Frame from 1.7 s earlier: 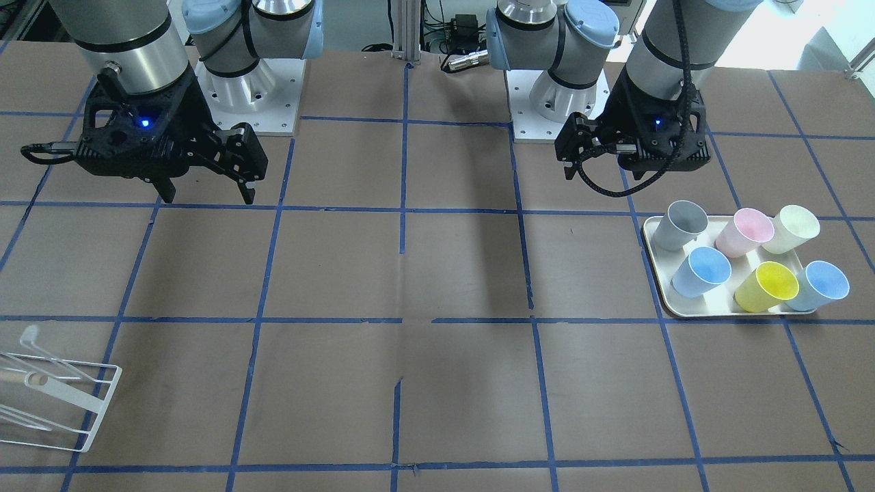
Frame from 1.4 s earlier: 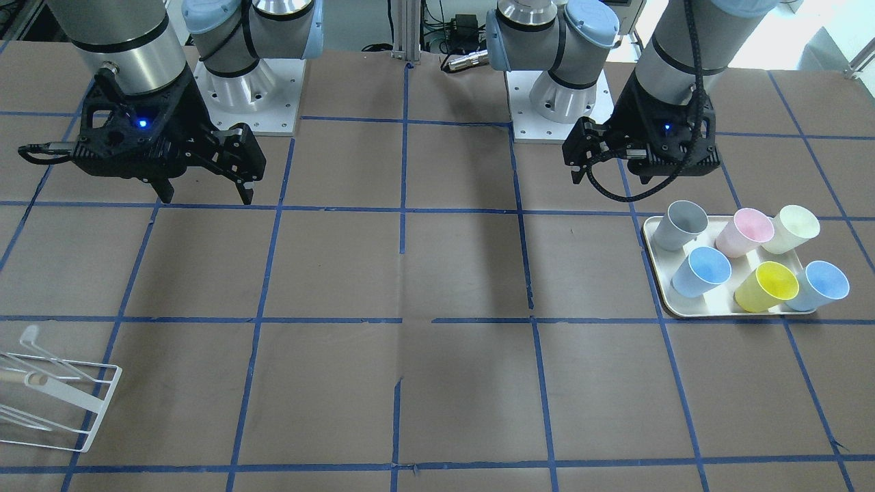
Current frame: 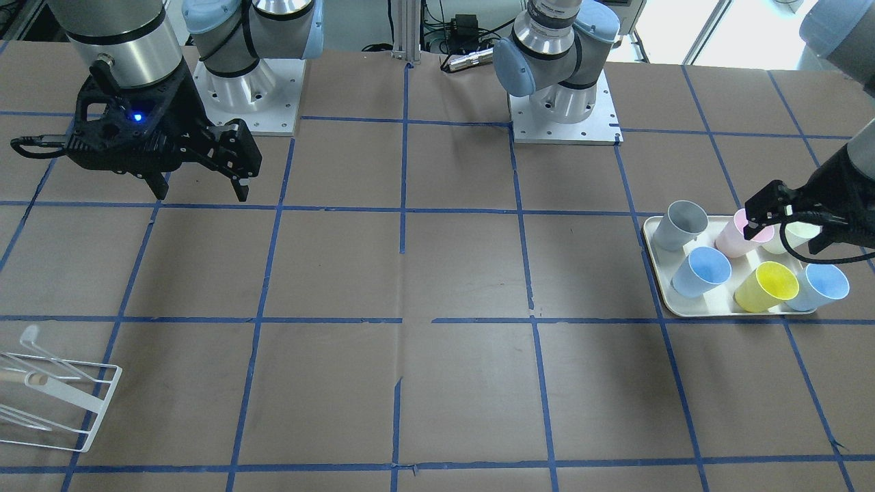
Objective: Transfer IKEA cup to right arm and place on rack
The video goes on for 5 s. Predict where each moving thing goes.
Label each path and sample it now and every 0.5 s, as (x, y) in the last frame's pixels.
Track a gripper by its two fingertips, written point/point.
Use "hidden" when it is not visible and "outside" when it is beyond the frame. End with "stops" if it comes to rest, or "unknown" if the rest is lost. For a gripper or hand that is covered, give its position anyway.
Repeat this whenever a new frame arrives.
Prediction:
light blue plastic cup: (700, 272) (700, 272) (700, 272) (700, 272) (700, 272) (700, 272) (700, 272) (699, 273) (688, 273) (668, 270) (587, 248)
robot's left gripper: (805, 248)/(745, 236) (792, 284)/(736, 268) (771, 288)/(722, 269) (759, 289)/(712, 269) (748, 291)/(707, 273) (744, 290)/(706, 273) (737, 288)/(704, 273) (721, 283)/(720, 282) (745, 289)/(744, 288) (684, 274)/(683, 274) (595, 250)/(594, 250)
robot's right gripper: (242, 197)/(169, 195) (238, 196)/(165, 194) (236, 197)/(162, 195) (222, 200)/(150, 197) (181, 193)/(122, 193) (141, 176)/(106, 183) (137, 166)/(118, 177) (163, 141)/(161, 153) (198, 111)/(207, 122) (227, 92)/(236, 104) (239, 94)/(246, 105)

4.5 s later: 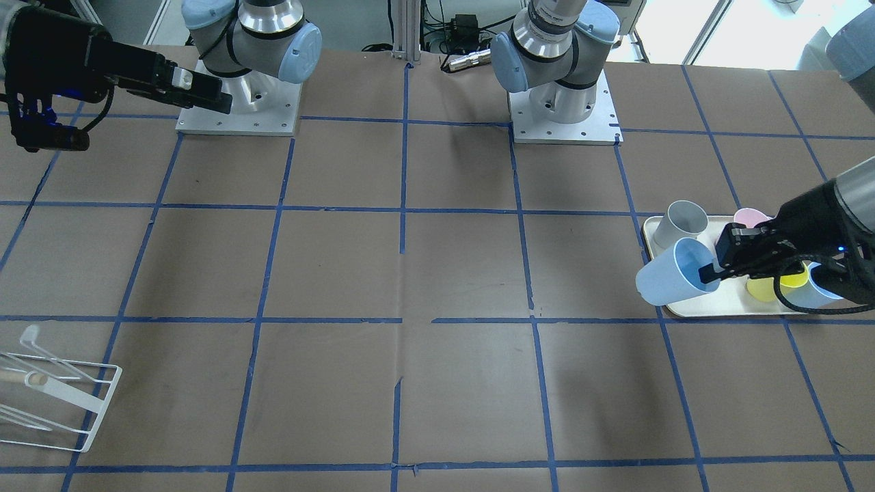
light blue plastic cup: (675, 272) (595, 250) (515, 228) (430, 195) (354, 166) (352, 169) stops
robot's left gripper: (694, 276)/(692, 276) (605, 253)/(605, 253) (488, 218)/(488, 218) (404, 186)/(403, 185) (377, 174)/(377, 174) stops
robot's right gripper: (225, 93)/(235, 105) (238, 93)/(245, 104) (268, 116)/(274, 119) (306, 136)/(306, 136) (310, 143)/(309, 143) (306, 153)/(311, 132) (306, 168)/(311, 130) (307, 177)/(312, 136) (319, 185)/(321, 144) (330, 186)/(330, 146) (335, 190)/(337, 149)

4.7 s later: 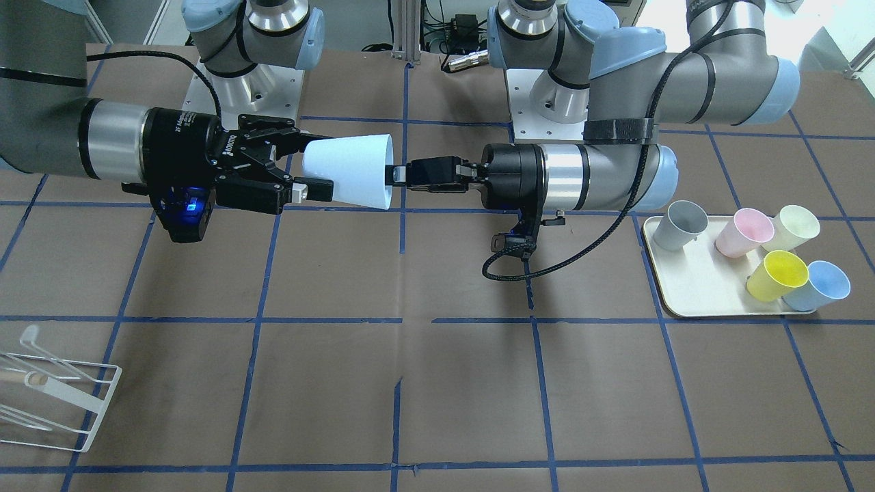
light blue plastic cup: (349, 172) (349, 171) (349, 170) (348, 171) (344, 178) (339, 188) (313, 214) (233, 250) (141, 269) (46, 298) (40, 307)
robot's left gripper: (370, 176)/(370, 175) (371, 175)/(370, 175) (370, 174)/(370, 173) (371, 175)/(369, 172) (403, 186)/(402, 182) (479, 214)/(462, 217) (564, 240)/(523, 249) (653, 234)/(590, 238) (670, 208)/(604, 211) (641, 184)/(577, 183) (631, 176)/(565, 177)
robot's right gripper: (333, 188)/(334, 147) (336, 191)/(338, 152) (338, 190)/(340, 161) (336, 192)/(337, 163) (331, 196)/(332, 171) (330, 202)/(320, 184) (319, 218)/(290, 206) (253, 251)/(213, 242) (146, 273)/(93, 270) (61, 295)/(6, 291) (44, 313)/outside

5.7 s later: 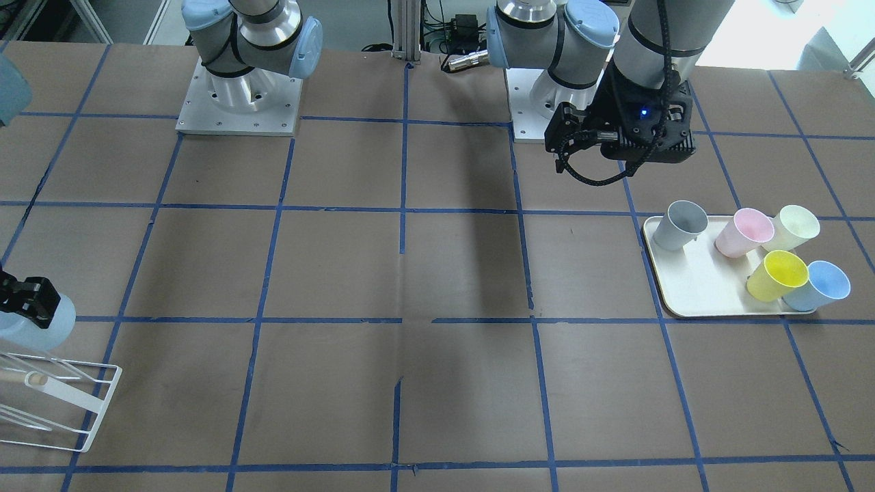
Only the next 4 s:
light blue plastic cup: (33, 321) (31, 325) (31, 330) (47, 344) stops
robot's right gripper: (46, 320)/outside (38, 321)/outside (42, 331)/outside (46, 335)/outside (56, 305)/outside (131, 240)/(59, 237) (239, 200)/(166, 196) (280, 185)/(206, 183) (281, 184)/(206, 183)

